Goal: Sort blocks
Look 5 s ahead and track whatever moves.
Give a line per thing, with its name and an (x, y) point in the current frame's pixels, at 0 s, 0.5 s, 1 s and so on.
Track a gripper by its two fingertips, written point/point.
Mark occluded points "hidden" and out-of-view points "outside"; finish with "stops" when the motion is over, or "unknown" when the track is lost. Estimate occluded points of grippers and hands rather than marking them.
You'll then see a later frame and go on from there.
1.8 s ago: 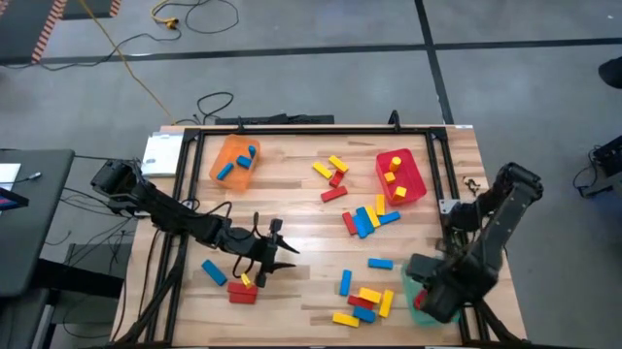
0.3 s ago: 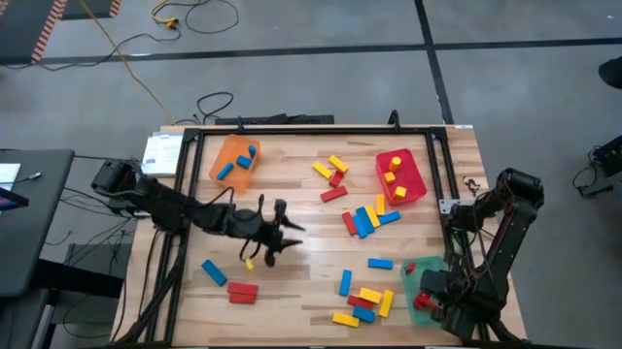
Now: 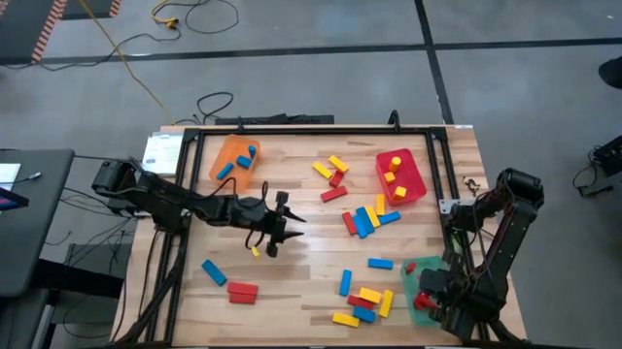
yellow block: (369, 295) (369, 295) (369, 295) (369, 295) (369, 295) (369, 295) hidden hidden hidden (356, 287) (356, 226)
robot's left gripper: (307, 223)/(305, 234) (286, 240)/(282, 251) (293, 256)/(286, 271) (299, 263)/(290, 278) stops
robot's right gripper: (432, 283)/(433, 279) (429, 281)/(430, 276) (426, 282)/(427, 277) (426, 288)/(431, 275) (410, 296)/(414, 282) (379, 300)/(379, 286) (374, 307)/(375, 291) (375, 298)/(376, 283) (370, 295)/(371, 280) (364, 292)/(365, 284) (356, 228)/(359, 220)

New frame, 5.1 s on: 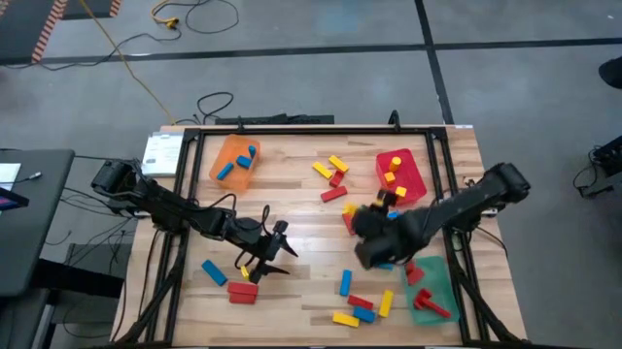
yellow block: (356, 210) (380, 181) (402, 166) (409, 166) (406, 171) (401, 175) hidden hidden hidden (403, 181) (403, 181)
robot's left gripper: (298, 258)/(290, 274) (297, 258)/(289, 273) (297, 257)/(289, 272) (297, 256)/(290, 271) (297, 256)/(290, 271) (298, 255)/(290, 270) (297, 255)/(290, 270) (300, 244)/(295, 260) (287, 250)/(280, 264) (249, 267)/(242, 281) (220, 266)/(214, 281)
robot's right gripper: (358, 216)/(361, 208) (378, 184)/(383, 176) (403, 170)/(410, 164) (410, 172)/(416, 168) (406, 175)/(412, 171) (405, 180)/(411, 176) (403, 182)/(411, 177) (399, 182)/(409, 175) (391, 190)/(399, 181) (383, 204)/(389, 194) (381, 213)/(386, 201)

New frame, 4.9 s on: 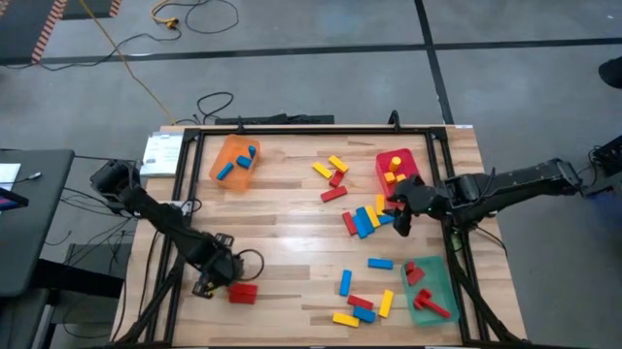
blue block: hidden hidden hidden hidden (223, 271) (244, 258) (269, 228) (282, 189) (275, 166) (260, 157) (245, 147)
robot's left gripper: (222, 264)/(216, 279) (216, 263)/(210, 279) (218, 261)/(212, 276) (218, 262)/(213, 275) (219, 266)/(216, 273) (238, 250)/(236, 258) (267, 221)/(267, 228) (285, 186)/(287, 193) (273, 147)/(277, 154) (250, 141)/(255, 147) (239, 147)/(244, 152)
robot's right gripper: (382, 212)/(387, 200) (381, 213)/(385, 201) (381, 217)/(385, 205) (381, 220)/(385, 207) (381, 219)/(385, 207) (382, 225)/(385, 212) (382, 230)/(384, 217) (383, 233)/(384, 220) (379, 239)/(381, 225) (377, 250)/(377, 235) (379, 261)/(377, 245)

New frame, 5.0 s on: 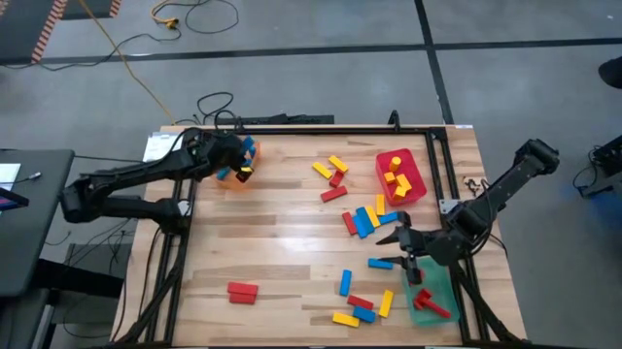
blue block: (245, 147) hidden hidden (233, 176) stops
robot's left gripper: (239, 147)/(244, 152) (232, 159)/(237, 163) (231, 165)/(236, 169) (230, 162)/(239, 170) (248, 155)/(256, 165) (269, 179)/(271, 194) (282, 213)/(280, 229) (290, 236)/(285, 253) (299, 247)/(294, 263) (302, 252)/(296, 269) (301, 254)/(295, 271)
robot's right gripper: (379, 261)/(377, 245) (379, 261)/(377, 245) (378, 260)/(377, 244) (378, 259)/(376, 244) (378, 259)/(376, 244) (377, 260)/(376, 244) (375, 261)/(373, 245) (376, 262)/(373, 246) (371, 271)/(368, 255) (369, 275)/(366, 259) (373, 273)/(371, 258)

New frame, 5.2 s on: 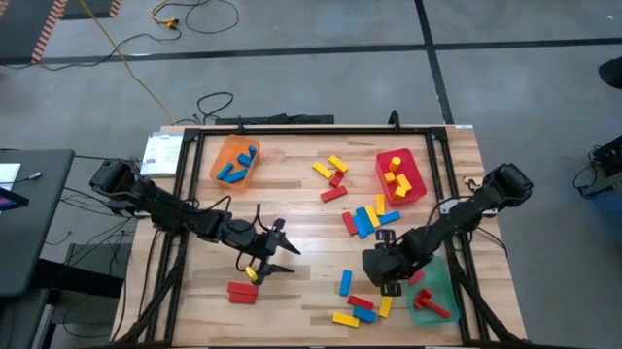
blue block: hidden hidden hidden hidden hidden hidden hidden hidden hidden (322, 255) (303, 252)
robot's right gripper: (377, 274)/(376, 260) (388, 272)/(389, 259) (383, 271)/(384, 257) (381, 271)/(383, 258) (387, 274)/(390, 261) (387, 273)/(388, 263) (380, 277)/(380, 268) (358, 274)/(357, 266) (350, 272)/(350, 265) (324, 263)/(323, 255) (319, 257)/(317, 241)

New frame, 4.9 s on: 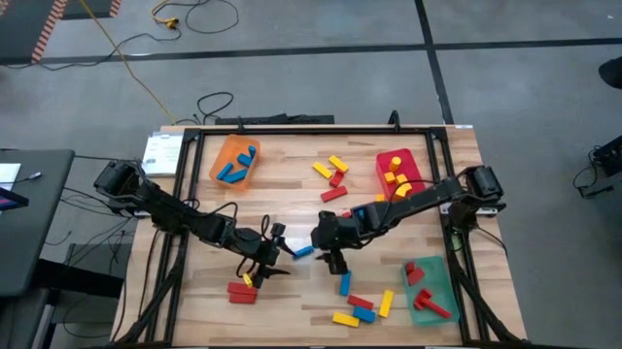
red block: (243, 288) (243, 288) (243, 288) (243, 285) (244, 282) (244, 279) (246, 270) (248, 269) (248, 269) (250, 270) (275, 261)
red block: (242, 299) (242, 299) (242, 298) (244, 295) (249, 293) stops
robot's left gripper: (297, 257)/(291, 273) (292, 256)/(286, 271) (261, 282)/(254, 296) (248, 275)/(244, 290) (263, 263)/(259, 279) (261, 262)/(258, 277) (264, 241)/(262, 257) (243, 260)/(239, 276) (238, 260)/(237, 276) (243, 265)/(242, 274) (268, 256)/(268, 265)
robot's right gripper: (316, 261)/(314, 245) (342, 245)/(344, 231) (350, 255)/(351, 241) (349, 258)/(349, 243) (350, 260)/(349, 246) (349, 262)/(349, 247) (347, 263)/(347, 248) (345, 267)/(344, 252) (342, 268)/(341, 253) (342, 269)/(340, 254) (322, 269)/(320, 255)

